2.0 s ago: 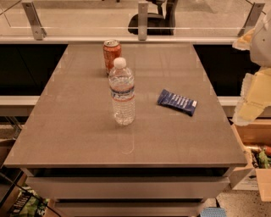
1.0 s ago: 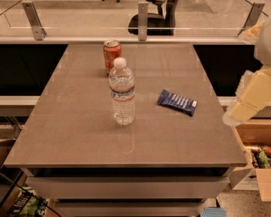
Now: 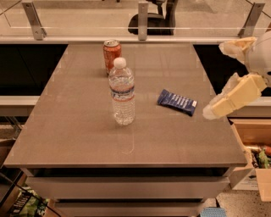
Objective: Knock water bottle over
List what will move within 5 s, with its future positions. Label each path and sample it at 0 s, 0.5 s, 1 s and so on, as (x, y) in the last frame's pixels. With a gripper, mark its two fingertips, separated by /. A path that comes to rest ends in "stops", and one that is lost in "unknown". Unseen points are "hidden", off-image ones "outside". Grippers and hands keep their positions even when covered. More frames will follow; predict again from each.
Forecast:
robot gripper with yellow fingers: (205, 114)/(221, 47) (198, 121)/(215, 54) (189, 124)/(206, 60) (179, 126)/(197, 65) (169, 128)/(188, 70) (159, 126)/(177, 70) (150, 124)/(166, 70) (142, 122)/(156, 69) (132, 120)/(146, 67) (121, 121)/(139, 67) (114, 116)/(130, 70)

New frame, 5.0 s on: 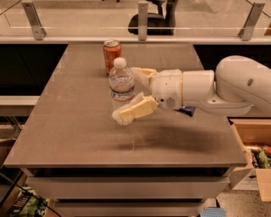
clear plastic water bottle: (122, 92) (121, 93) (121, 93) (119, 93) (121, 91) (123, 87) (126, 84) (127, 81) (128, 82) (133, 86) (139, 90)
robot gripper with yellow fingers: (114, 116)/(130, 70) (113, 104)/(126, 77) (112, 100)/(124, 80) (112, 100)/(123, 80) (113, 97)/(123, 78) (115, 94)/(125, 74) (118, 90)/(126, 71) (117, 88)/(125, 69) (119, 89)/(126, 70) (124, 92)/(130, 74) (130, 97)/(134, 78)

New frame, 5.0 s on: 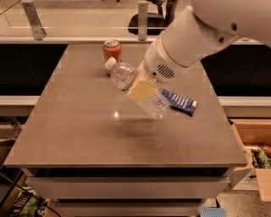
clear plastic water bottle: (139, 90) (143, 93) (140, 98) (134, 104) (129, 111) (125, 113) (122, 115) (121, 115) (120, 115) (120, 115) (121, 111)
robot gripper with yellow fingers: (130, 97)/(134, 78) (133, 100)/(137, 81) (131, 105)/(135, 87) (126, 112)/(130, 93) (122, 119)/(126, 100) (118, 122)/(123, 103) (115, 125)/(119, 106) (114, 125)/(118, 106) (114, 125)/(118, 106) (113, 130)/(118, 104) (111, 143)/(119, 97)

